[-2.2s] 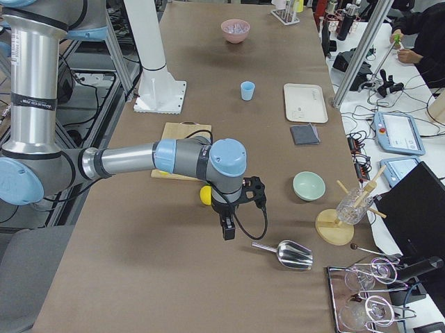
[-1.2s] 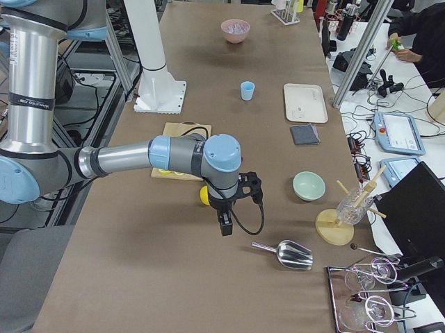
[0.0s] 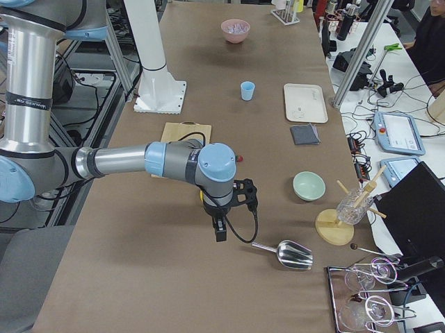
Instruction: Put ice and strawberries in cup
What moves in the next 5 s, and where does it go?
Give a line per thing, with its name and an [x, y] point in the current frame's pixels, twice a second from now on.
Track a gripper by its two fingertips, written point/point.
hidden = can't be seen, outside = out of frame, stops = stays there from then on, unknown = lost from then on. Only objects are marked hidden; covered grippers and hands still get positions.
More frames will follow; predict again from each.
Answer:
robot's left gripper: outside outside outside outside outside outside/[246, 2] [240, 9]/[241, 15] [236, 16]/[238, 21] [234, 21]/[236, 26] [232, 24]/[234, 28] [230, 24]/[232, 28]
robot's right gripper: [216, 211]/[220, 237] [212, 212]/[216, 239] [211, 212]/[215, 238] [210, 211]/[213, 238] [209, 206]/[212, 233] stops

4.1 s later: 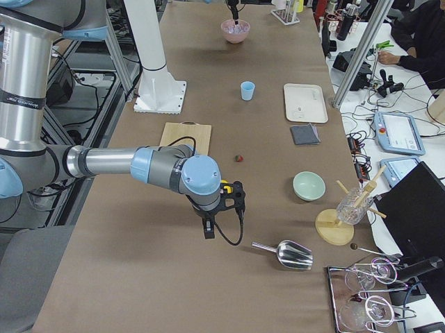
clear ice cube: [232, 28] [232, 28] [232, 28] [232, 28] [232, 28] [232, 28] [233, 28] [240, 27] [246, 26] [248, 42] [248, 62]
robot's left gripper: [234, 22]/[236, 26] [232, 23]/[233, 28] [230, 24]/[232, 28] [231, 26]/[233, 29] [230, 27]/[231, 30] [230, 27]/[231, 30] [230, 28]/[231, 30] [231, 24]/[231, 25] [244, 25]/[244, 27] [252, 39]/[253, 41] [250, 62]/[251, 64]

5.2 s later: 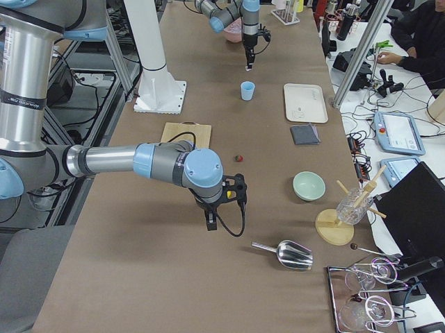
robot's left gripper: [249, 68]/[250, 70] [251, 79]/[252, 81] [249, 83]/[250, 85] [252, 74]/[253, 81] [257, 58]/[254, 65] [263, 38]/[255, 46] [260, 25]/[252, 32] [251, 20]/[241, 25] [250, 16]/[239, 21] [246, 20]/[235, 25] [242, 22]/[231, 26]
robot's right gripper: [210, 197]/[212, 223] [216, 187]/[218, 212] [216, 187]/[219, 212] [216, 187]/[218, 212] [216, 186]/[219, 211] [217, 183]/[220, 207] [222, 174]/[228, 197] [226, 166]/[234, 188] [225, 163]/[232, 186] [222, 162]/[229, 185] [221, 162]/[228, 184]

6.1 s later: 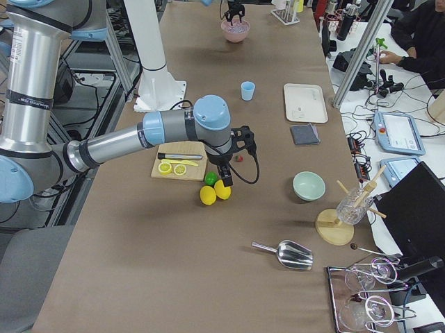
clear ice cube: [236, 26] [236, 26] [236, 25] [240, 29] [245, 36] [251, 44] [247, 56] [243, 66] [243, 75] hidden hidden
robot's left gripper: [240, 24]/[231, 27] [238, 26]/[233, 28] [237, 26]/[234, 27] [242, 23]/[240, 24] [255, 24]/[253, 25] [253, 42]/[252, 44] [246, 58]/[245, 60] [241, 65]/[240, 67] [240, 75]/[240, 77] [246, 82]/[245, 84] [248, 78]/[246, 84]
robot's right gripper: [220, 161]/[227, 183] [220, 159]/[227, 182] [221, 157]/[227, 180] [221, 155]/[226, 178] [216, 157]/[221, 180] [216, 163]/[221, 187] [216, 166]/[221, 189] [216, 169]/[221, 192] stops

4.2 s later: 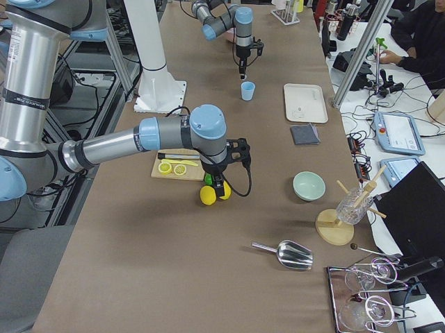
robot's left gripper: [243, 78]/[242, 80] [246, 82]/[245, 84] [250, 71]/[248, 78] [252, 51]/[247, 59] [248, 29]/[242, 36] [238, 14]/[234, 22] [236, 17]/[232, 24] [233, 22]/[229, 28] [228, 24]/[224, 30] [228, 26]/[224, 32] [228, 28]/[224, 34]
robot's right gripper: [216, 170]/[220, 193] [216, 170]/[220, 193] [217, 169]/[221, 192] [216, 168]/[221, 191] [216, 168]/[221, 191] [216, 167]/[220, 190] [215, 165]/[220, 188] [213, 166]/[218, 189] [211, 166]/[216, 189] [208, 166]/[212, 189] [207, 166]/[211, 189]

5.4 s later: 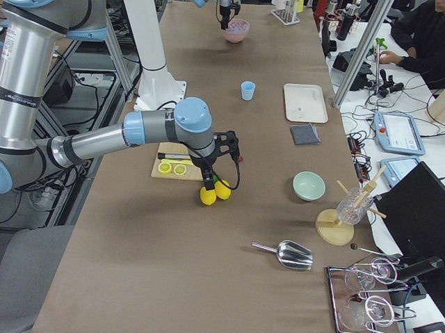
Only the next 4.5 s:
clear ice cube: [228, 29] [228, 29] [228, 29] [231, 32] [243, 44] [252, 59] [256, 81] hidden hidden hidden
robot's left gripper: [226, 31]/[224, 36] [225, 33]/[224, 35] [224, 31]/[223, 33] [235, 30]/[234, 32] [251, 34]/[251, 36] [253, 62]/[253, 64] [256, 80]/[257, 83] [251, 84]/[251, 86] [249, 79]/[251, 86] [243, 63]/[244, 70]
robot's right gripper: [207, 164]/[211, 187] [204, 161]/[208, 185] [201, 160]/[205, 183] [200, 161]/[203, 184] [198, 162]/[201, 186] [199, 162]/[202, 185] [204, 159]/[207, 182] [215, 150]/[219, 172] [240, 135]/[243, 154] [247, 135]/[250, 152]

